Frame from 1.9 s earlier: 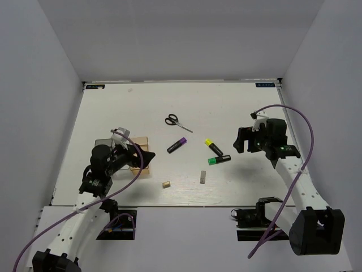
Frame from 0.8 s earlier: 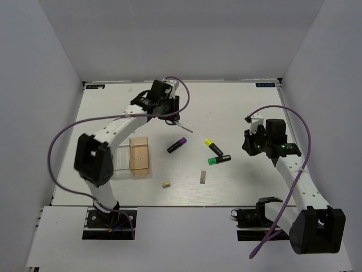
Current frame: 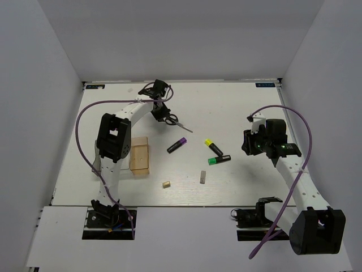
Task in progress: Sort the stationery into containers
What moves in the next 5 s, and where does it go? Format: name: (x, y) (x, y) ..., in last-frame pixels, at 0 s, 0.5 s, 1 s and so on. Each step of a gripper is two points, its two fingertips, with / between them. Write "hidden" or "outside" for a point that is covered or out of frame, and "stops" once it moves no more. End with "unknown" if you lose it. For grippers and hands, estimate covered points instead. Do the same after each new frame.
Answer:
black-handled scissors: (177, 122) (177, 123) (177, 123) (174, 127) (170, 133) (172, 126) (163, 109) (111, 133) (103, 142) (104, 152) (104, 154)
robot's left gripper: (164, 121)/(166, 119) (166, 124)/(168, 123) (166, 123)/(170, 121) (163, 129)/(165, 128) (161, 132)/(161, 132) (164, 125)/(164, 125) (154, 101)/(154, 101) (100, 124)/(100, 124) (90, 133)/(90, 133) (90, 138)/(90, 138) (91, 136)/(92, 136)

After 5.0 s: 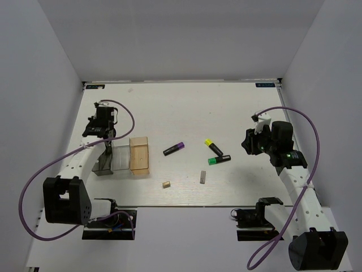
purple-capped highlighter: (174, 149) (174, 149) (174, 149) (174, 150) (170, 146) (131, 148) (123, 151) (123, 155) stops
yellow-capped highlighter: (214, 147) (214, 147) (214, 147) (214, 147) (214, 147) (214, 147) (214, 147) (214, 147) (214, 147) (213, 147) (193, 127)
robot's left gripper: (91, 136)/(92, 136) (166, 137)/(176, 144) (178, 141)/(187, 149) (178, 144)/(182, 148) (175, 141)/(178, 144) (132, 133)/(137, 134) (117, 141)/(123, 141) (115, 142)/(124, 142) (112, 144)/(123, 143) (109, 154)/(121, 153) (108, 156)/(120, 154)
robot's right gripper: (242, 144)/(248, 142) (239, 147)/(240, 146) (240, 149)/(240, 149) (240, 148)/(240, 148) (240, 148)/(240, 148) (238, 150)/(240, 148) (229, 153)/(236, 149) (215, 147)/(221, 143) (210, 151)/(215, 146) (212, 147)/(215, 145) (194, 135)/(197, 132)

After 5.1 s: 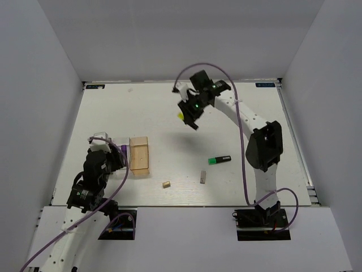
yellow-capped highlighter: (188, 121) (143, 133) (120, 135) (118, 146) (121, 156) hidden hidden hidden hidden (120, 158) (120, 158)
robot's left gripper: (108, 155)/(120, 153) (105, 153)/(117, 151) (101, 152)/(113, 150) (100, 153)/(112, 150) (99, 153)/(111, 150) (107, 151)/(107, 151) (146, 148)/(154, 150) (204, 146)/(207, 150) (215, 155)/(219, 164) (218, 160)/(221, 168) (216, 148)/(224, 156)
robot's right gripper: (186, 124)/(188, 121) (138, 136)/(140, 134) (117, 135)/(119, 134) (117, 147)/(119, 145) (119, 151)/(123, 147) (116, 143)/(116, 143) (193, 111)/(193, 111) (236, 137)/(236, 137) (252, 138)/(252, 138) (253, 139)/(253, 139) (250, 139)/(255, 140)

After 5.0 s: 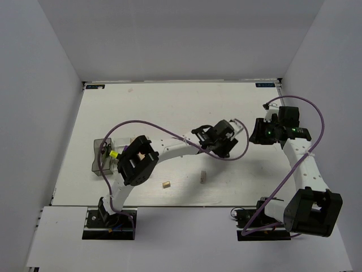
green-capped highlighter: hidden (225, 147) (226, 147) (226, 147) (218, 145) (217, 145) (215, 147) (195, 154) hidden hidden (129, 156)
robot's left gripper: (217, 145)/(225, 153) (217, 146)/(228, 148) (221, 147)/(231, 148) (218, 148)/(227, 150) (209, 147)/(218, 149) (210, 144)/(218, 148) (212, 147)/(216, 149) (189, 153)/(194, 156) (178, 145)/(183, 147) (128, 145)/(133, 144) (118, 156)/(123, 155)
robot's right gripper: (250, 139)/(256, 140) (254, 138)/(260, 138) (255, 137)/(261, 137) (256, 137)/(262, 137) (256, 136)/(263, 137) (256, 136)/(263, 137) (256, 136)/(263, 137) (254, 136)/(264, 137) (253, 136)/(262, 138) (254, 137)/(258, 138) (243, 141)/(251, 141)

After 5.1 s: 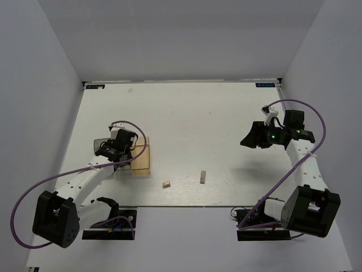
grey rectangular eraser: (203, 177) (203, 177) (203, 177) (203, 177) (202, 176) (179, 163) (150, 147) hidden hidden (142, 153) hidden
robot's left gripper: (118, 156)/(124, 155) (127, 150)/(127, 150) (156, 173)/(168, 181) (149, 174)/(162, 183) (144, 177)/(157, 185) (151, 172)/(157, 177) (151, 157)/(161, 164) (150, 157)/(161, 165) (155, 164)/(155, 164) (158, 169)/(169, 179) (165, 180)/(171, 188)
robot's right gripper: (241, 143)/(249, 142) (226, 155)/(227, 154) (209, 177)/(214, 173) (196, 180)/(204, 176) (199, 173)/(201, 172) (175, 161)/(176, 160) (141, 147)/(142, 146) (134, 147)/(136, 144) (140, 138)/(140, 138) (200, 134)/(201, 134) (211, 150)/(211, 149)

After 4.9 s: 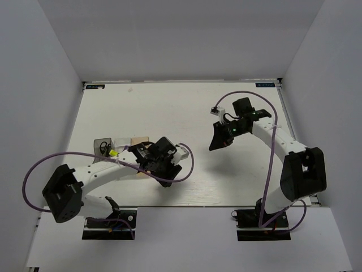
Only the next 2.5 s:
robot's left gripper: (163, 177)/(170, 185) (164, 181)/(169, 190) (171, 182)/(172, 184) (136, 150)/(138, 150) (134, 153)/(144, 155) (133, 148)/(150, 153)
robot's right gripper: (209, 149)/(209, 149) (213, 151)/(214, 150) (213, 150)/(217, 147) (216, 149)/(216, 149) (215, 150)/(220, 147) (219, 145)/(231, 142)

